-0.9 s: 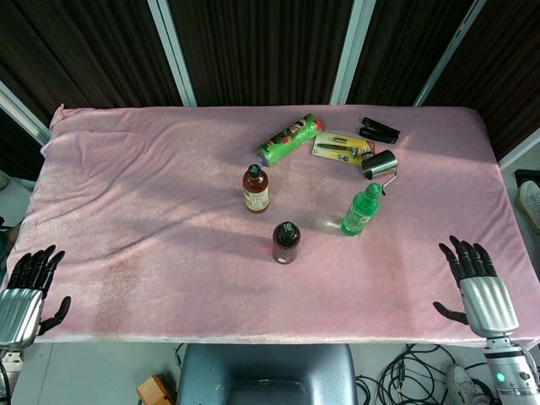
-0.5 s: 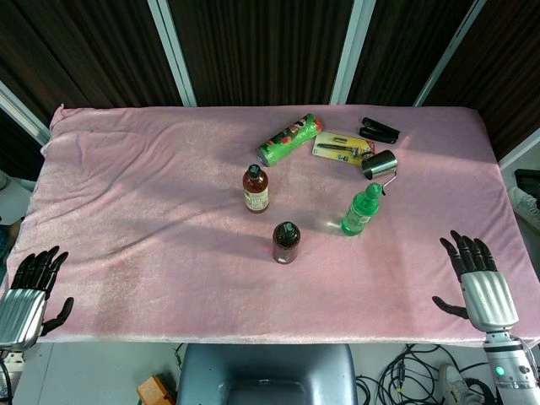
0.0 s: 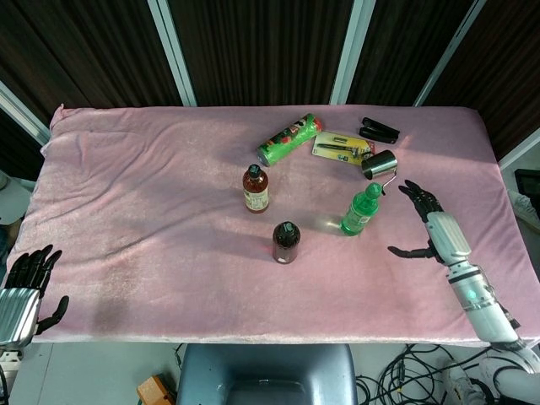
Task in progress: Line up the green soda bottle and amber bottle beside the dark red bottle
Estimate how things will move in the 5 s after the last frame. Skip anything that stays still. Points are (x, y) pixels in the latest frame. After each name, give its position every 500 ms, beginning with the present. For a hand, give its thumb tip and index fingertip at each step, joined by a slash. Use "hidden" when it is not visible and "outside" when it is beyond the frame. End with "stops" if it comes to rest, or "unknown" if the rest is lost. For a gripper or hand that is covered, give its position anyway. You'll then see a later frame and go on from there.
green soda bottle: (360, 211) (360, 211) (361, 213) (353, 221) (335, 230) (326, 232) (324, 236) stops
left robot hand: (67, 297)/(61, 251) (63, 296)/(57, 250) (61, 297)/(54, 250) (61, 297)/(54, 251) (62, 297)/(55, 251) (60, 298)/(53, 251) (59, 298)/(52, 251) (59, 297)/(51, 251) (55, 289)/(43, 242) (86, 224)/(73, 173) (171, 189)/(159, 152)
right robot hand: (388, 248)/(399, 186) (359, 231)/(369, 174) (348, 223)/(355, 189) (336, 225)/(342, 208) (315, 233)/(322, 216) (306, 235)/(313, 220) (306, 240)/(308, 212) (313, 243)/(313, 196) (338, 258)/(337, 197) (410, 304)/(408, 245) (414, 322)/(408, 265)

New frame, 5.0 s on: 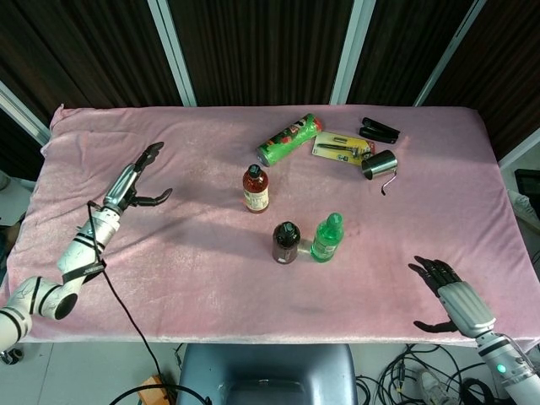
amber bottle with cream label: (256, 190) (256, 190) (256, 190) (257, 190) (258, 191) (249, 183) (236, 219) (242, 238) (250, 242) (254, 244) (254, 245)
left robot hand: (171, 189)/(159, 152) (211, 195)/(200, 160) (241, 199)/(231, 164) (261, 204)/(254, 167) (262, 200)/(257, 173) (251, 194)/(246, 164) (237, 231)/(235, 200) (243, 251)/(244, 219) (252, 255)/(254, 224) (252, 257)/(256, 220) (251, 257)/(254, 211)
right robot hand: (414, 322)/(408, 265) (425, 316)/(423, 257) (431, 313)/(432, 253) (441, 314)/(445, 253) (444, 317)/(446, 256) (439, 319)/(440, 259) (433, 321)/(432, 261) stops

